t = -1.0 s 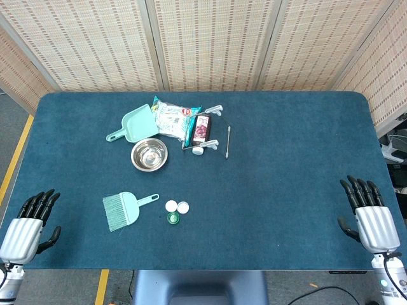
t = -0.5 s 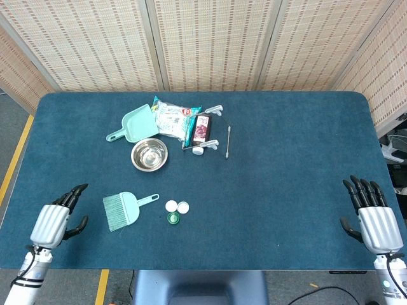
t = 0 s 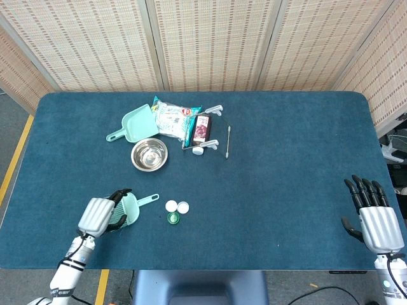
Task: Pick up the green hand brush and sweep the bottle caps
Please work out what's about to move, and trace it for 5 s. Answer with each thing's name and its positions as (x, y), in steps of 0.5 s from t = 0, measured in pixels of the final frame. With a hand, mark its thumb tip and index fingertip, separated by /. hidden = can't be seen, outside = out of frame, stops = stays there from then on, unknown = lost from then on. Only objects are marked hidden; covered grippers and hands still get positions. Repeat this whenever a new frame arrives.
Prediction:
green hand brush: (127, 210) (127, 210) (127, 210) (125, 209) (123, 210) (136, 207) (144, 206) (155, 209) (169, 214) (183, 218) (191, 220)
left robot hand: (126, 216)/(132, 190) (139, 212)/(146, 190) (144, 212)/(150, 192) (143, 208)/(148, 191) (142, 207)/(146, 191) (147, 204)/(150, 189) (151, 201)/(151, 188) (163, 206)/(163, 193) (177, 211)/(178, 198) (193, 215)/(194, 203) (200, 218)/(203, 206)

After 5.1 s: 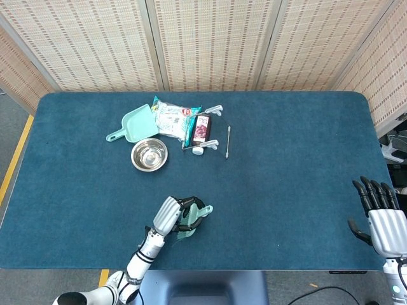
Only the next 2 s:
green hand brush: (192, 220) (167, 206) (133, 199) (121, 203) (123, 204)
left robot hand: (202, 219)/(204, 207) (177, 205)/(180, 193) (144, 201)/(148, 189) (133, 209)/(140, 191) (136, 212)/(144, 182)

